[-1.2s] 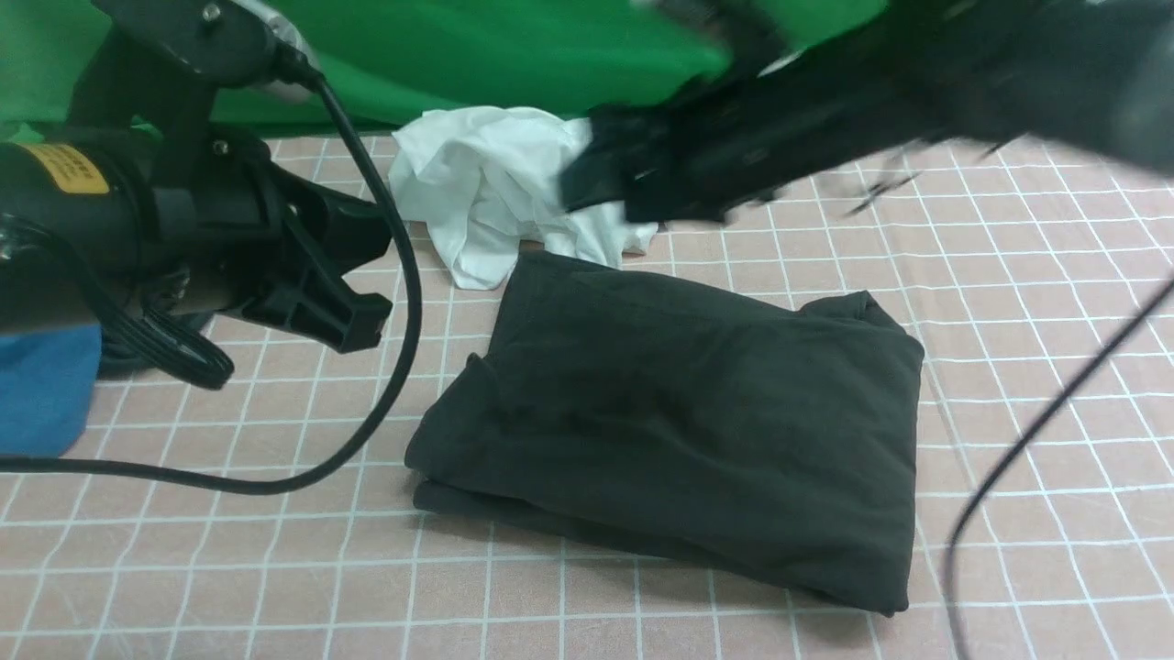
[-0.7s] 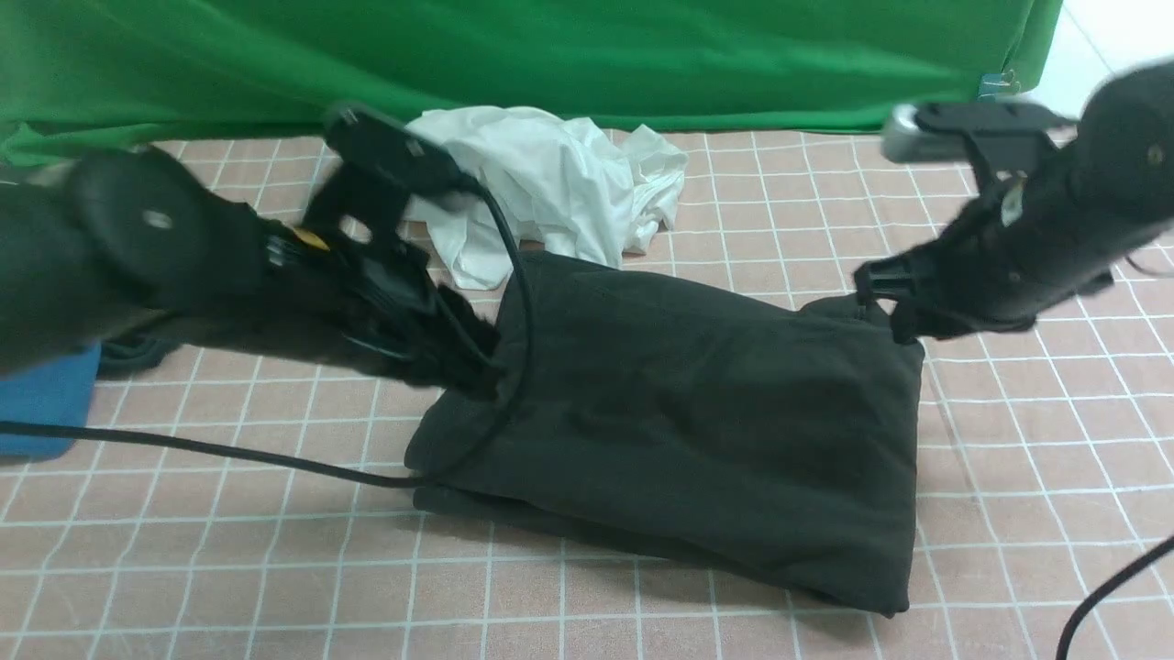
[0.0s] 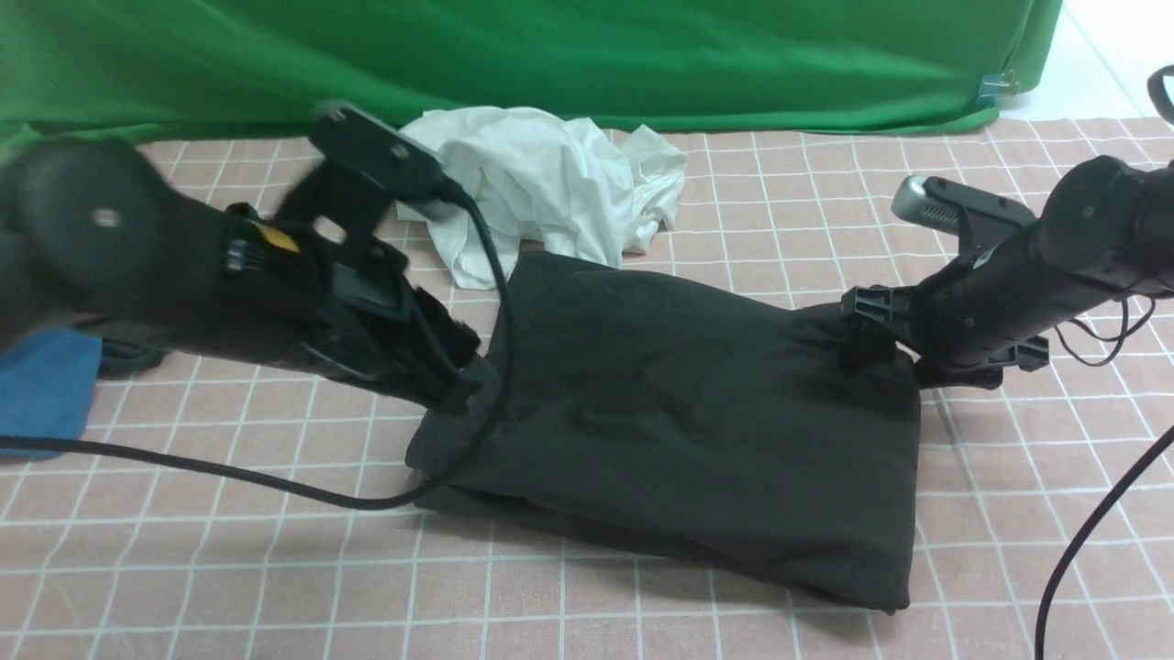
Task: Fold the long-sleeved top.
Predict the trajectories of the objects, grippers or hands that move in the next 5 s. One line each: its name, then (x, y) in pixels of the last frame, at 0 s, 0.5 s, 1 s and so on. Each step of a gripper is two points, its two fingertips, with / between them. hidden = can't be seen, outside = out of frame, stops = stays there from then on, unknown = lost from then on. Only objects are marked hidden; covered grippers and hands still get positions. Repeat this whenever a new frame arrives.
black long-sleeved top: (686, 429) (705, 396) (715, 383) stops
left gripper: (475, 343)/(466, 396) (302, 367)/(258, 559) (170, 397)/(148, 531) (125, 414)/(138, 441) (125, 414)/(141, 444) (125, 414)/(141, 444) (125, 415)/(141, 444) (127, 417)/(143, 446) (129, 419)/(145, 448) (101, 453)/(120, 477) (53, 526)/(76, 541)
right gripper: (849, 306)/(851, 359) (842, 254)/(849, 281) (869, 210)/(878, 240) outside outside outside outside outside outside outside outside

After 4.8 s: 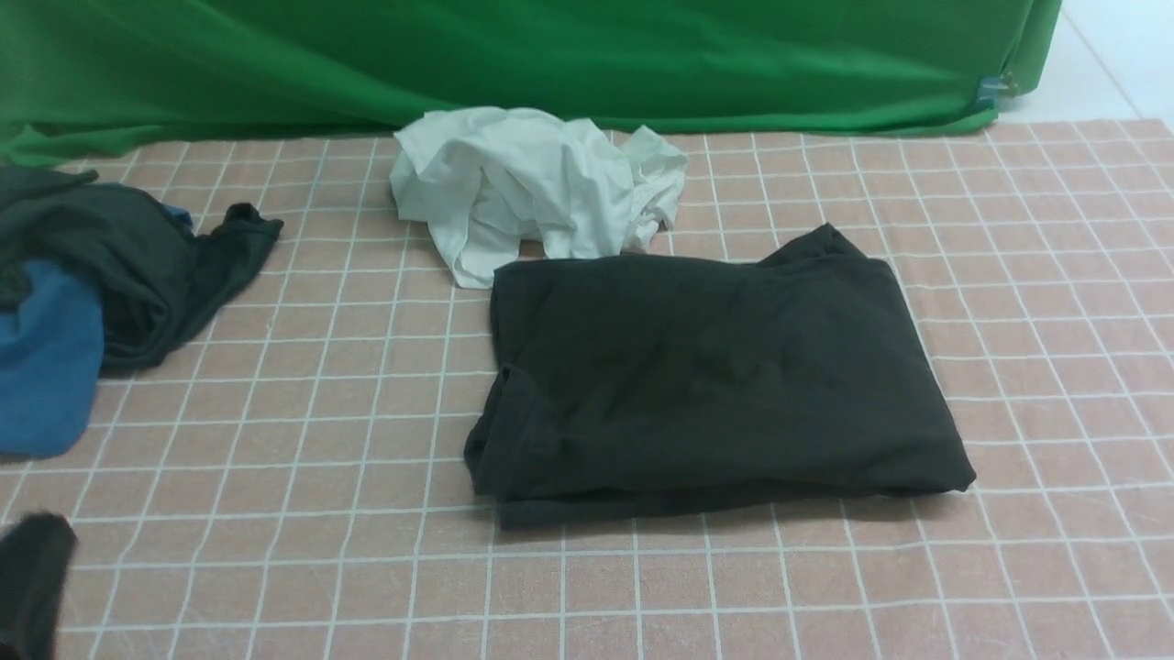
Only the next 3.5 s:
left gripper: (44, 519)/(68, 533) (70, 541)/(94, 556) stops

